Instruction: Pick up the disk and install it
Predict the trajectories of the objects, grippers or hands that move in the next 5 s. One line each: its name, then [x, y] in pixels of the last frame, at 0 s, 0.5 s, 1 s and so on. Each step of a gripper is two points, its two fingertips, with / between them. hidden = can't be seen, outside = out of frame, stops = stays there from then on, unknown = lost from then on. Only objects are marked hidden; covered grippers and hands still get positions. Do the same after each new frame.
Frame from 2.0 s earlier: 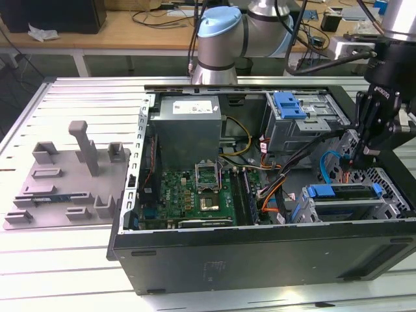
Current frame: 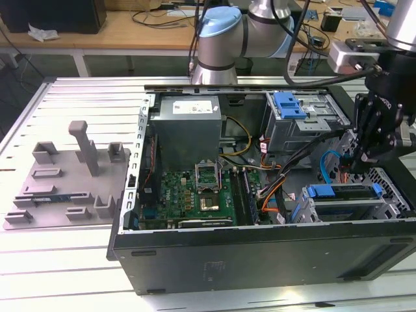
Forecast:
black SATA power connector: [351, 171] [353, 173] [355, 174] [358, 176] stops
gripper: [357, 166]/[359, 169] [358, 167]/[360, 171] [359, 169]/[361, 173] [361, 171]/[362, 174] stops

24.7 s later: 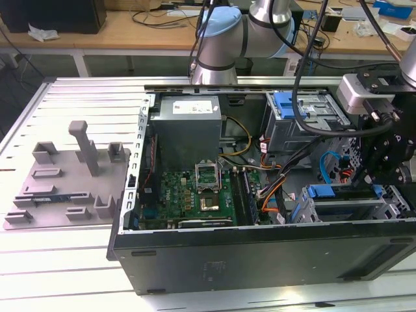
gripper: [359, 182]/[361, 185] [359, 183]/[360, 186] [358, 180]/[362, 188] [362, 174]/[366, 182] [369, 165]/[373, 173] [375, 158]/[379, 166] [375, 157]/[380, 165] [375, 157]/[380, 165] [375, 157]/[380, 165] [374, 155]/[378, 163] [370, 151]/[375, 158]

